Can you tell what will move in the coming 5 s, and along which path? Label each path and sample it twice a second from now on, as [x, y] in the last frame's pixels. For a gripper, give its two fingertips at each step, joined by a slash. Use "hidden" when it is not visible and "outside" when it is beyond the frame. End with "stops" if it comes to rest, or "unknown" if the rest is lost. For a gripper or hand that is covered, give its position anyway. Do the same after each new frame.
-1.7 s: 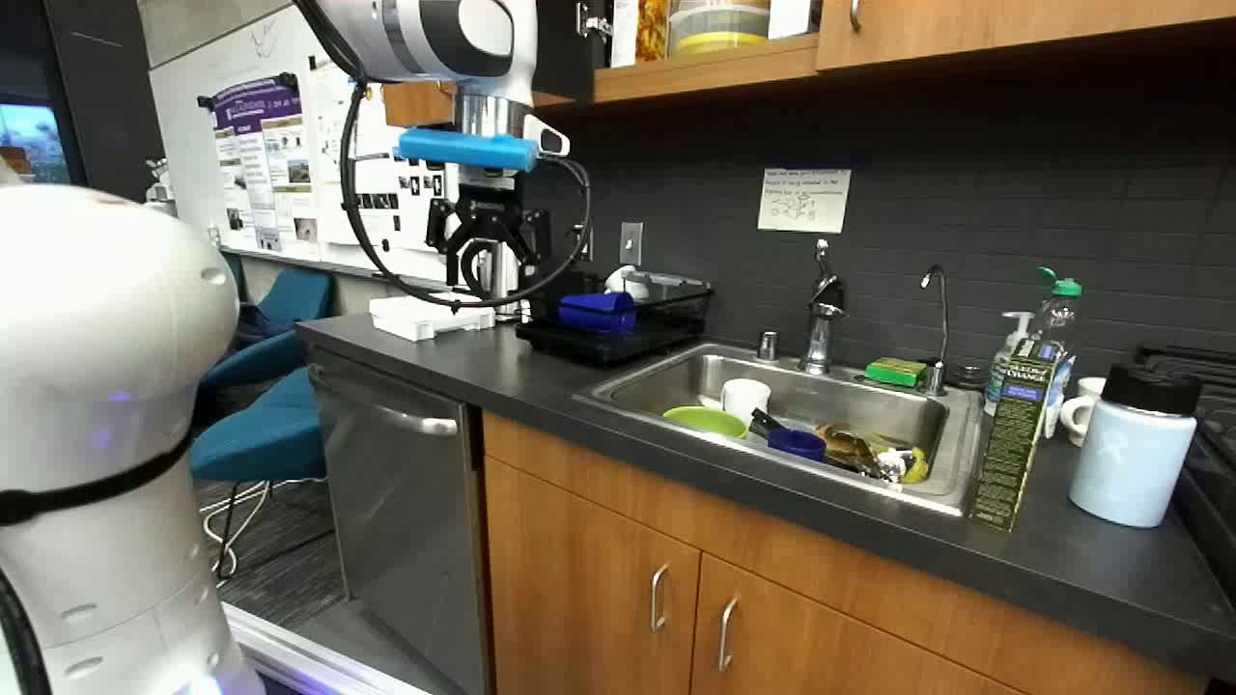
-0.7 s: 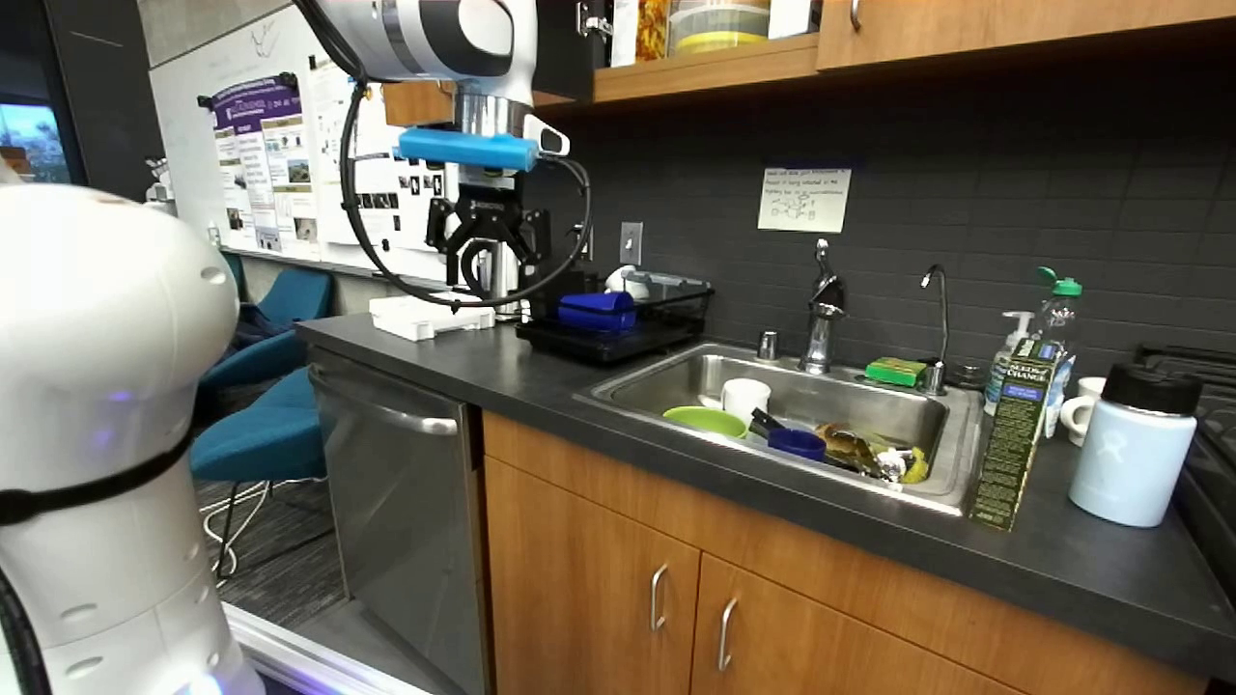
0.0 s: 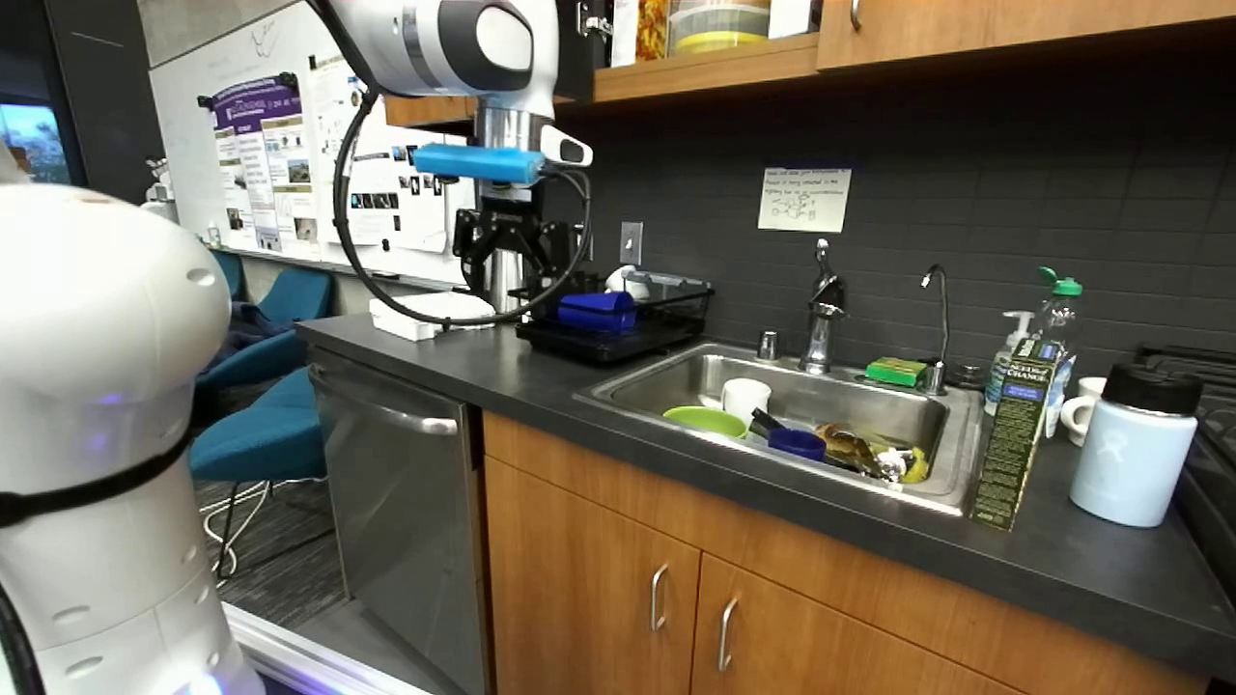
gripper: [540, 308]/[481, 297] [647, 332]/[594, 314] [750, 376]/[699, 349] [852, 438]/[800, 398] [959, 460]/[882, 412] [974, 443]/[878, 409] [976, 455]/[867, 438] [969, 482]/[835, 460] [905, 480]/[789, 441] [882, 447]/[783, 421] [879, 433]/[788, 400]

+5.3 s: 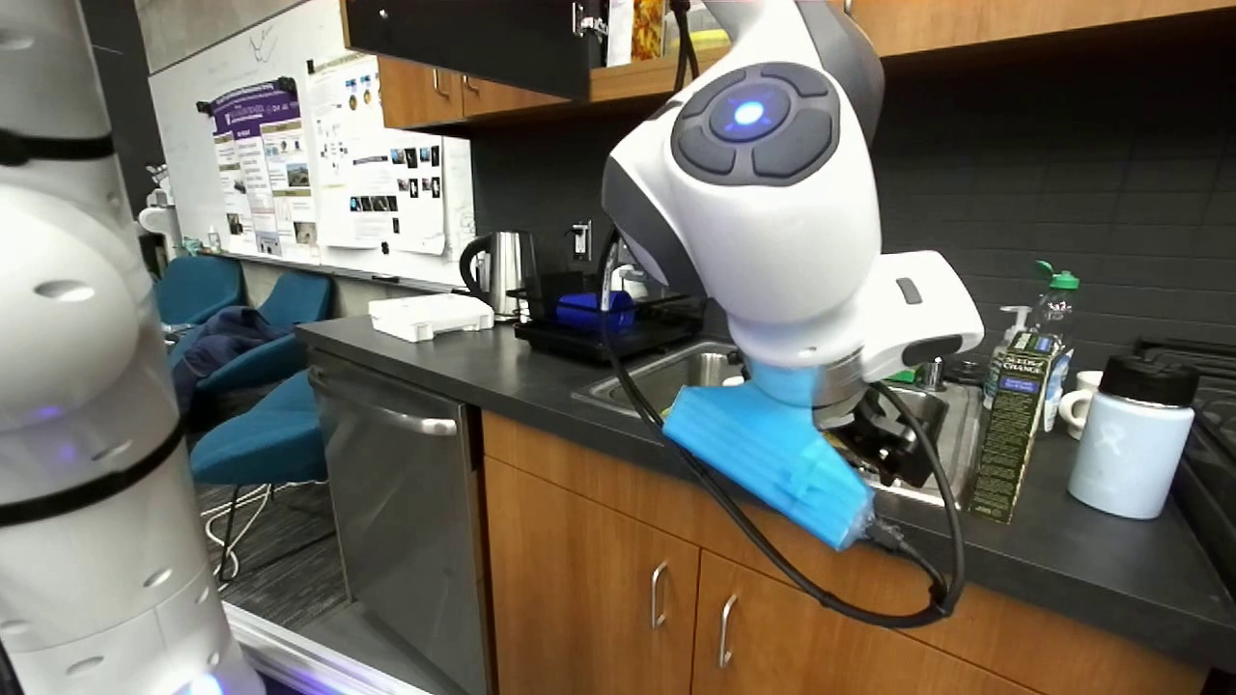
gripper: [885, 475]/[796, 428] [915, 489]/[813, 454] [971, 461]/[859, 442] [999, 480]/[883, 461] [1026, 472]/[911, 455] [1033, 453]/[924, 441] [1038, 473]/[930, 462] [1052, 458]/[944, 444] [1041, 449]/[942, 433] [1006, 444]/[954, 436] [1004, 443]/[962, 436]

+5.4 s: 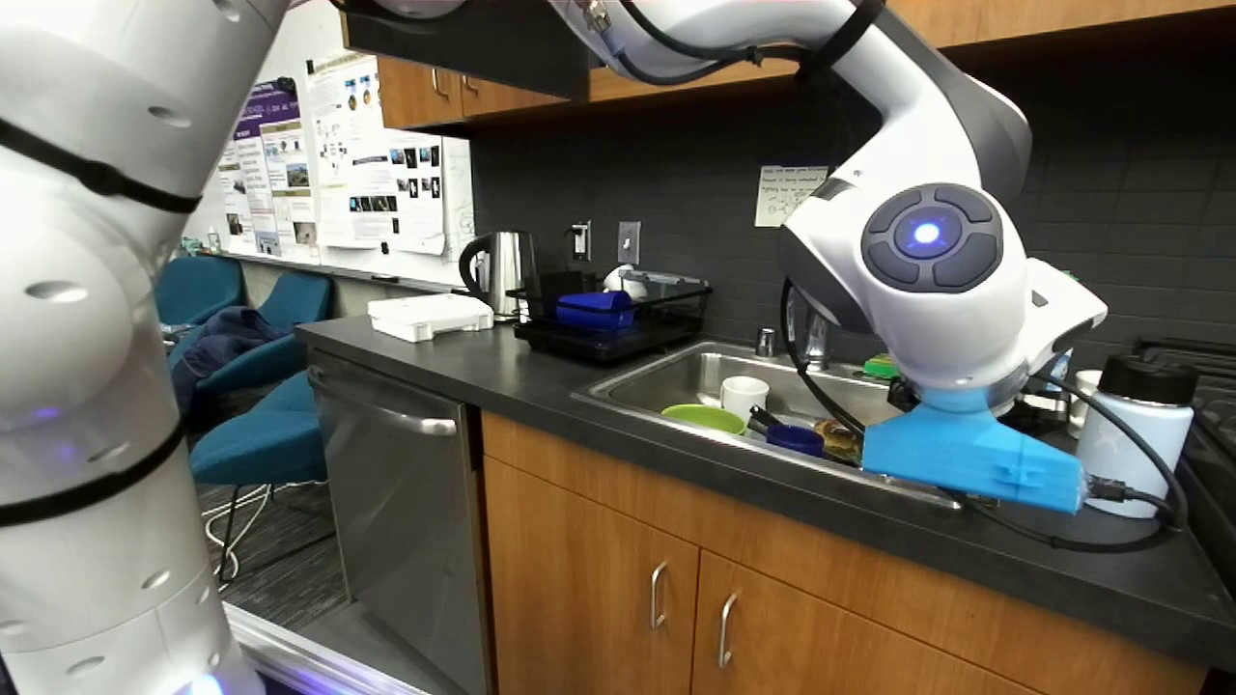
green cardboard food box: [1006, 415] [965, 353] [906, 279] [858, 209] [760, 153] [656, 118] [593, 92] [564, 58] hidden hidden [575, 0]
gripper: [999, 434]/[958, 428] [961, 374]/[923, 372] [906, 305]/[871, 305] [878, 236]/[844, 239] [781, 177]/[751, 182] [676, 138]/[651, 144] [605, 110]/[582, 115] [573, 76]/[552, 76] [556, 20]/[535, 20] outside outside

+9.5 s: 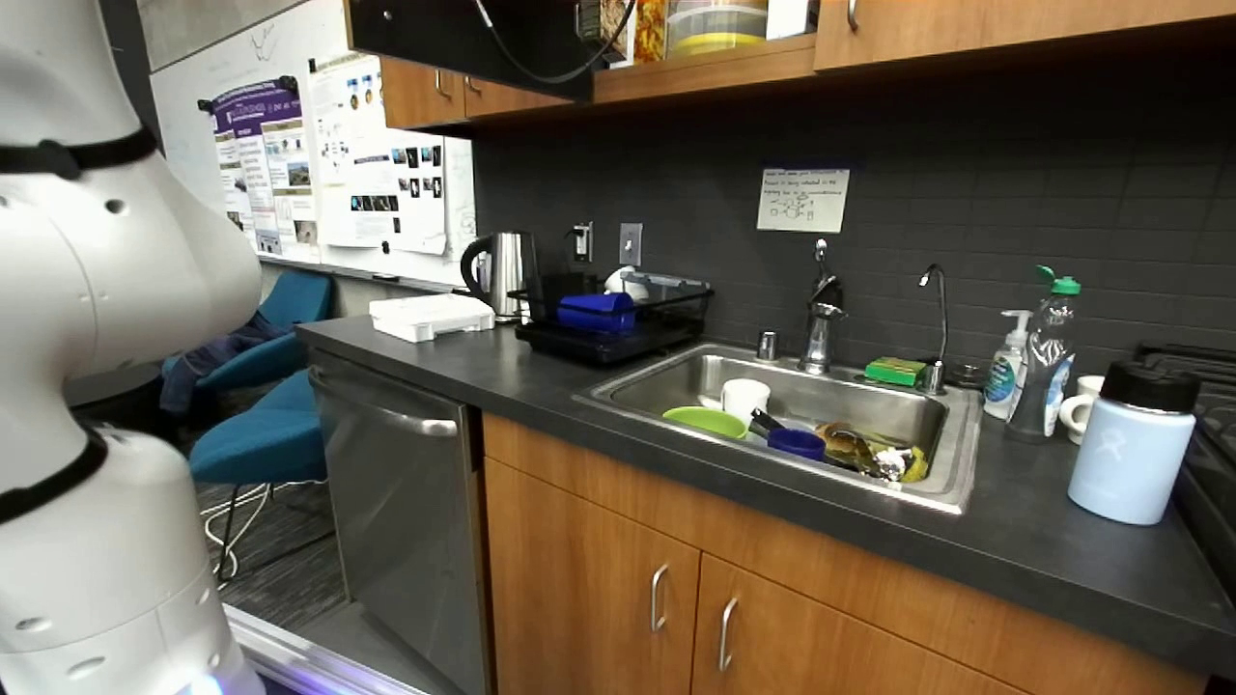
green cardboard food box: [601, 0] [616, 0] [618, 0] [617, 0] [627, 1] [636, 3] stops
gripper: outside outside outside outside outside outside outside/[622, 0] [641, 0]/[624, 3] [642, 9]/[625, 12] stops

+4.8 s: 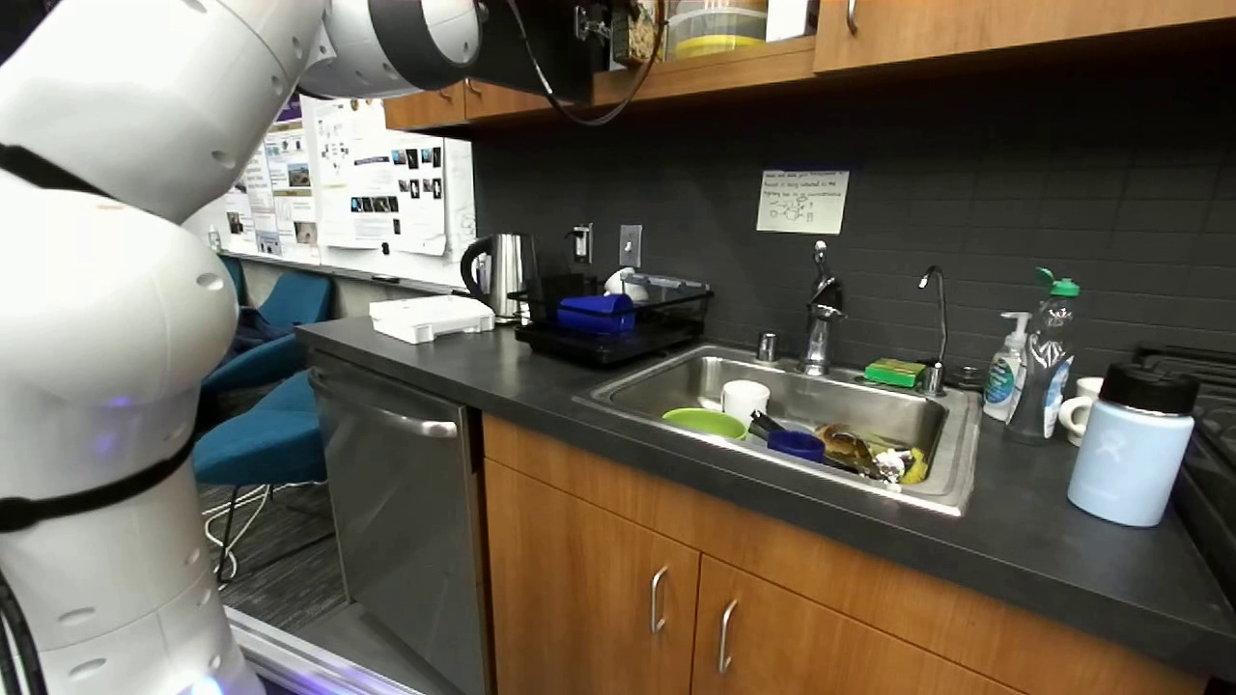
gripper: [640, 11]/[623, 14] [638, 9]/[622, 12] outside outside outside [644, 1]/[627, 3] [644, 16]/[628, 18] [642, 16]/[626, 18] [642, 14]/[611, 20] [645, 0]/[604, 12] outside/[605, 2]

